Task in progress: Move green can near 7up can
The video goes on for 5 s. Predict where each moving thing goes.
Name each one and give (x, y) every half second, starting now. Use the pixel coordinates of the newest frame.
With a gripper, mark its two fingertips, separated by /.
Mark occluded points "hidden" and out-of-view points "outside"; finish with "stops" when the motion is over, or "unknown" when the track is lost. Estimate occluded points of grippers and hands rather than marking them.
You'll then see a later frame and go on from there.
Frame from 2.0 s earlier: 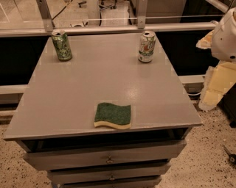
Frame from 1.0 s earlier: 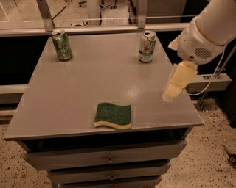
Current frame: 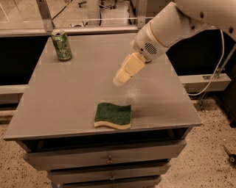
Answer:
green soda can: (62, 46) (62, 46) (62, 46) (62, 46) (62, 46) (62, 46) (62, 46) (59, 46) (59, 44) (69, 44) (87, 47)
robot gripper with yellow fingers: (116, 83)/(132, 44) (110, 83)/(127, 44) (94, 82)/(113, 46) (77, 70)/(98, 39) (65, 62)/(88, 36) (58, 59)/(81, 35) (52, 58)/(75, 36) (52, 52)/(65, 39) (53, 48)/(63, 39) (63, 48)/(73, 37) (81, 52)/(91, 40)

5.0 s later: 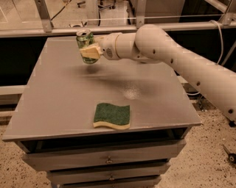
green soda can: (87, 47) (108, 52) (127, 53) (139, 53) (147, 53) (155, 51) (161, 46) (162, 48) (161, 51) stops
robot gripper with yellow fingers: (81, 52)/(91, 40) (101, 56)/(112, 46) (120, 58)/(132, 49) (131, 57)/(144, 49) (140, 56)/(153, 48) (147, 54)/(160, 47) (153, 49)/(167, 43) (154, 52)/(168, 45) (153, 55)/(167, 47) (152, 57)/(171, 47) (153, 62)/(182, 46)

